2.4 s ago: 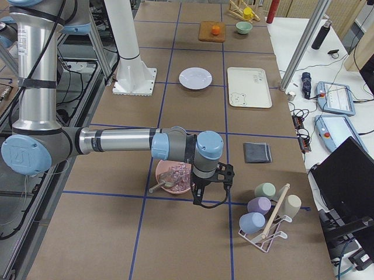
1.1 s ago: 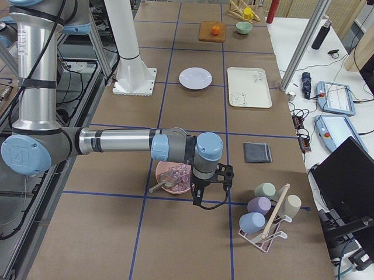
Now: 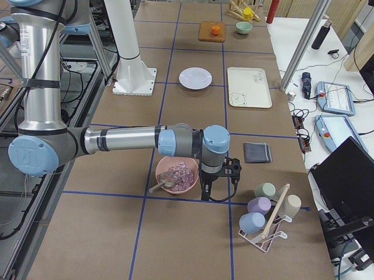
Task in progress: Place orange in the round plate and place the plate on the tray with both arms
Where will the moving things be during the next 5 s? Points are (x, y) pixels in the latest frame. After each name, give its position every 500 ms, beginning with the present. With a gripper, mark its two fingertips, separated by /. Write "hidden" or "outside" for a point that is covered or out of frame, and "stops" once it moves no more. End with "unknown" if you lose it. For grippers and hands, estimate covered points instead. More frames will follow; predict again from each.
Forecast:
orange: (216, 30) (216, 30) (216, 30) (216, 30) (216, 30) (216, 30) (216, 30) (212, 41) (206, 56) (201, 68) (197, 74)
robot's left gripper: outside/(213, 2) (215, 9)/(215, 14) (216, 21)/(217, 26) (216, 26)/(216, 31) (217, 28)/(217, 33) (216, 29)/(216, 34) (216, 29)/(216, 33) (222, 30)/(224, 35) (212, 53)/(215, 58) (202, 69)/(205, 74) (197, 75)/(200, 80)
robot's right gripper: (206, 178)/(204, 198) (206, 181)/(204, 202) (206, 180)/(205, 201) (207, 179)/(205, 199) (208, 177)/(206, 198) (208, 177)/(206, 197) (208, 176)/(206, 196) (208, 173)/(206, 193) (211, 171)/(207, 191) stops

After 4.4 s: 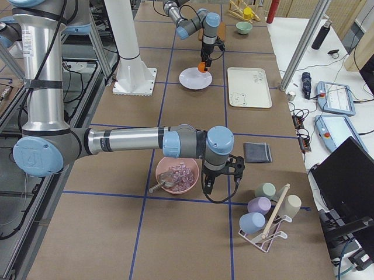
orange: (202, 67) (198, 73) (195, 76) hidden hidden hidden hidden hidden hidden (195, 76) (195, 76)
robot's left gripper: (203, 66)/(206, 72) (198, 74)/(201, 80) (195, 75)/(198, 81) (202, 65)/(205, 72) (218, 46)/(221, 52) (225, 35)/(229, 42) (226, 29)/(226, 36) (224, 27)/(224, 34) stops
robot's right gripper: (211, 170)/(207, 190) (211, 169)/(208, 189) (212, 166)/(208, 186) (220, 141)/(220, 160) (224, 96)/(222, 110) (216, 83)/(213, 97) (208, 80)/(206, 93) (204, 78)/(202, 91) (200, 80)/(198, 93) (198, 79)/(195, 92) (196, 79)/(193, 91)

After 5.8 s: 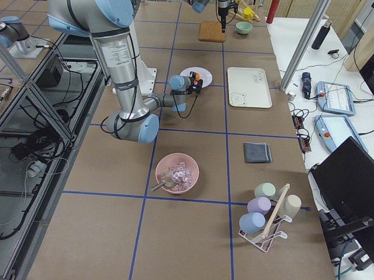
orange: (195, 76) (198, 70) (207, 65) (229, 66) (245, 68) (249, 75) (252, 82) stops
round white plate: (196, 78) (198, 71) (206, 67) (227, 68) (243, 71) (247, 78) (251, 85) stops
robot's left gripper: (223, 27)/(223, 34) (223, 27)/(223, 33) (223, 27)/(223, 33) (223, 27)/(223, 34) (223, 27)/(223, 34) (223, 27)/(223, 33) (223, 26)/(223, 33) (224, 24)/(225, 31) (224, 11)/(223, 18) outside/(214, 4) outside/(209, 1)
robot's right gripper: (196, 78)/(193, 89) (196, 80)/(196, 82) (200, 71)/(200, 73) (221, 67)/(221, 68) (241, 74)/(241, 75) (244, 84)/(244, 85) (247, 86)/(244, 92) (246, 95)/(242, 107) (242, 131)/(241, 146) (221, 171)/(225, 190) (216, 179)/(220, 200)

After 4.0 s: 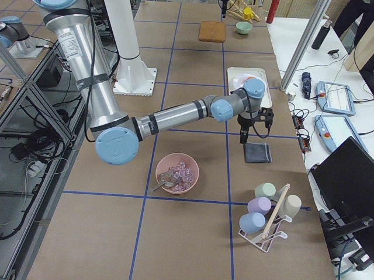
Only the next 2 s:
robot's left gripper: (224, 12)/(223, 19) outside/(215, 5) outside/(210, 1) stops
robot's right gripper: (243, 128)/(242, 143) (223, 169)/(226, 188) (216, 179)/(220, 200) stops

